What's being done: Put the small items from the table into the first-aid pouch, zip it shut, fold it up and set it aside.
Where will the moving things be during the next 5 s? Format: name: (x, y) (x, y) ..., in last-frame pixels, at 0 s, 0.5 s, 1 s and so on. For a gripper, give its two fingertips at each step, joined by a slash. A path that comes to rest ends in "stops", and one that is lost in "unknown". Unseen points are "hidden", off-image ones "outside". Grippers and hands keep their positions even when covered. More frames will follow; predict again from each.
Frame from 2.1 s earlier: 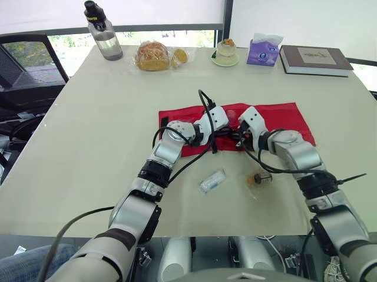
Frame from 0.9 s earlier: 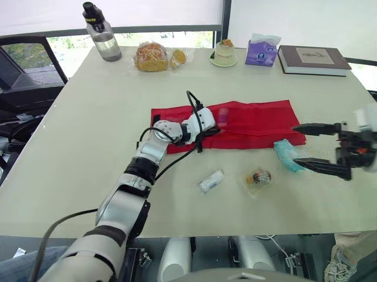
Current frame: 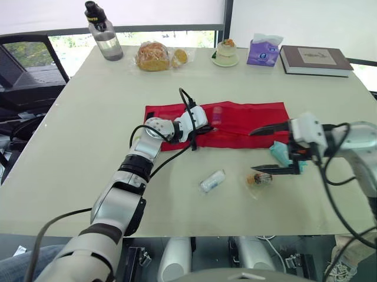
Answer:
red first-aid pouch: (219, 126) (219, 126) (220, 126) (224, 127) (229, 128) (232, 128) stops
white gauze roll: (213, 180) (213, 180) (214, 180) (226, 164) (238, 147) (246, 134) (248, 127) (241, 125) (240, 129) (241, 129) (239, 124)
green donut zipper charm: (144, 141) (145, 141) (145, 142) (152, 146) (159, 150) (163, 154) (165, 156) (165, 156) (165, 156) hidden hidden
left gripper: (213, 127)/(214, 129) (214, 127)/(214, 129) (214, 127)/(215, 129) (221, 128)/(221, 130) (227, 129)/(227, 131) (231, 130)/(231, 133) stops
right gripper: (249, 135)/(250, 168) (219, 159)/(227, 182) (216, 174)/(220, 180) (227, 159)/(228, 165) (237, 143)/(237, 149) (245, 132)/(242, 136) (249, 126)/(244, 129) (244, 124)/(238, 128) (248, 133)/(243, 138) (249, 140)/(247, 142) (243, 133)/(241, 136)

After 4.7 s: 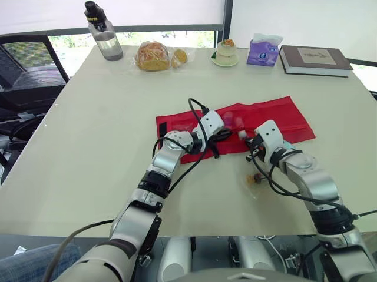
white gauze roll: (241, 129) (238, 120) (239, 120) (235, 120) (232, 120) (232, 120) (233, 119) stops
small brown item in clear wrapper: (259, 179) (259, 179) (259, 179) (259, 179) (259, 179) (259, 179) (259, 179) (260, 180) (256, 171) (245, 151) (242, 144)
green donut zipper charm: hidden hidden hidden hidden (155, 156) (155, 154) (156, 153) (158, 153) (158, 153) (160, 154) (162, 161)
left gripper: (232, 131)/(233, 133) (232, 132)/(233, 135) (233, 132)/(233, 135) (227, 130)/(227, 133) (222, 129)/(223, 131) (222, 129)/(223, 131) (223, 129)/(224, 131) (225, 130)/(225, 132) (226, 130)/(227, 133) stops
right gripper: (247, 137)/(244, 140) (240, 130)/(238, 133) (242, 132)/(239, 134) (304, 143)/(295, 158) (363, 155)/(352, 183) (345, 164)/(339, 197) (299, 167)/(300, 199) (264, 167)/(268, 190) (261, 165)/(262, 178) (249, 149)/(248, 158) (246, 141)/(242, 147)

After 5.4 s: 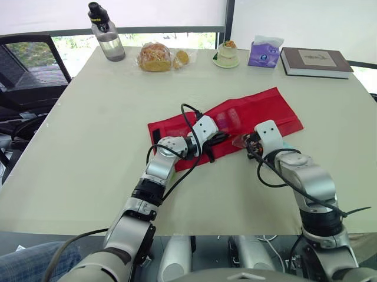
small brown item in clear wrapper: (245, 141) (245, 141) (246, 140) (244, 140) (242, 142) (246, 138) (243, 130) (243, 131) (243, 132) (242, 127) (239, 120)
right gripper: (249, 137)/(244, 143) (250, 137)/(245, 143) (252, 136)/(247, 142) (249, 136)/(244, 142) (245, 137)/(241, 144) (250, 134)/(246, 140) (246, 127)/(241, 133) (248, 132)/(244, 136) (249, 136)/(246, 139) (243, 130)/(240, 133) (240, 130)/(237, 132)

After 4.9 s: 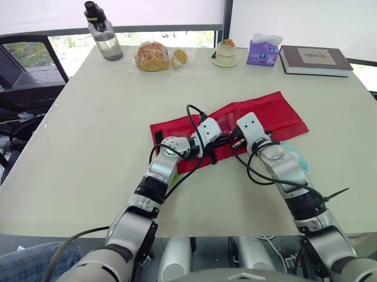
red first-aid pouch: (229, 132) (223, 131) (204, 129) (192, 129) (192, 129) (194, 128) (191, 128) (192, 126) (194, 126) (197, 126) (202, 128)
white gauze roll: (232, 122) (225, 122) (204, 120) (192, 120) (193, 120) hidden hidden hidden hidden hidden hidden
small brown item in clear wrapper: (240, 120) (234, 120) (213, 119) (201, 119) (202, 119) hidden hidden hidden hidden hidden hidden
light blue wipes pack: (291, 157) (288, 157) (283, 156) (284, 157) (288, 158) (288, 158) (288, 158) (288, 158) (288, 158) (287, 155) (277, 144)
green donut zipper charm: (167, 174) (158, 170) (125, 156) (110, 156) (112, 153) (113, 152) (112, 153) (112, 153) (116, 154) (118, 154) (123, 153)
left gripper: (230, 137)/(231, 139) (222, 135)/(223, 138) (196, 132)/(196, 135) (180, 130)/(183, 135) (168, 115)/(180, 136) (221, 112)/(229, 132) (237, 119)/(241, 137) (239, 123)/(240, 125) (243, 123)/(244, 126) (246, 123)/(247, 126) (252, 124)/(252, 127)
right gripper: (238, 126)/(234, 129) (256, 142)/(253, 145) (294, 146)/(288, 152) (316, 148)/(295, 169) (318, 146)/(296, 167) (303, 145)/(282, 166) (302, 144)/(279, 165) (311, 149)/(287, 168) (304, 148)/(288, 167) (294, 152)/(287, 165) (283, 146)/(280, 151)

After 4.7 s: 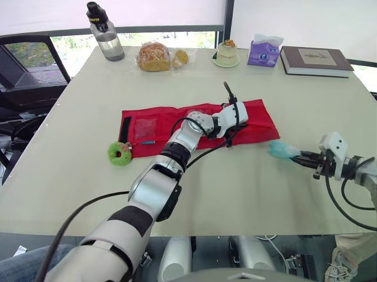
red first-aid pouch: (198, 126) (204, 129) (217, 131) (224, 135) (226, 138) (227, 138) (237, 143) (271, 153) (280, 156) stops
white gauze roll: hidden hidden hidden hidden hidden (226, 130) (236, 134) (269, 144) (278, 146) stops
small brown item in clear wrapper: hidden hidden hidden hidden hidden (235, 129) (246, 134) (279, 144) (288, 146) (288, 146) hidden
light blue wipes pack: (285, 150) (272, 140) (272, 130) (273, 127) (272, 128) (271, 127) (283, 134) (319, 143) (328, 145) hidden hidden
green donut zipper charm: (120, 154) (125, 153) (138, 156) (146, 161) (148, 164) (148, 164) (156, 164) (190, 176) (200, 180) (200, 180) (203, 180)
left gripper: (247, 123)/(248, 126) (254, 125)/(255, 127) (264, 129)/(265, 131) (269, 131)/(269, 133) (267, 123)/(272, 137) (237, 121)/(245, 144) (206, 127)/(211, 154) (195, 130)/(200, 158) (184, 141)/(195, 153) (194, 150)/(198, 154) (203, 154)/(205, 156)
right gripper: (291, 152)/(289, 157) (277, 142)/(274, 147) (274, 130)/(270, 135) (279, 133)/(265, 142) (300, 136)/(280, 145) (301, 143)/(292, 148) (309, 158)/(307, 161) (343, 171)/(341, 174) (340, 155)/(322, 164) (302, 134)/(284, 157) (282, 137)/(268, 165)

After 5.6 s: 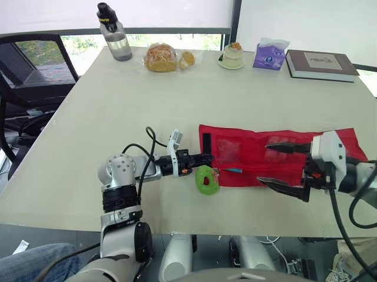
red first-aid pouch: (285, 158) (290, 157) (293, 155) (281, 153) (268, 151) (256, 150) (239, 148) (229, 147) stops
white gauze roll: (282, 151) (288, 146) (290, 145) (278, 143) (267, 142) (255, 140) (238, 139) (228, 139) stops
small brown item in clear wrapper: hidden (298, 146) (299, 145) (288, 143) (276, 141) (265, 140) (248, 138) (238, 137) stops
light blue wipes pack: hidden (339, 151) (340, 149) (329, 146) (317, 143) (306, 139) (289, 137) (279, 135) stops
green donut zipper charm: (207, 180) (211, 176) (215, 172) (250, 165) (285, 158) (320, 152) (329, 156) (334, 160) stops
left gripper: (212, 156)/(213, 159) (218, 152)/(219, 156) (223, 150)/(223, 153) (211, 151)/(211, 155) (198, 153)/(198, 156) (186, 154)/(186, 157) (169, 155)/(169, 158) (152, 148)/(151, 151) (146, 128)/(154, 136) (178, 128)/(187, 147) (202, 136)/(207, 162)
right gripper: (265, 146)/(256, 178) (225, 156)/(220, 187) (214, 169)/(211, 198) (251, 165)/(247, 185) (287, 161)/(284, 173) (323, 157)/(320, 160) (331, 157)/(328, 159) (324, 160)/(322, 163) (306, 159)/(304, 161) (304, 150)/(301, 153) (302, 147)/(299, 150)

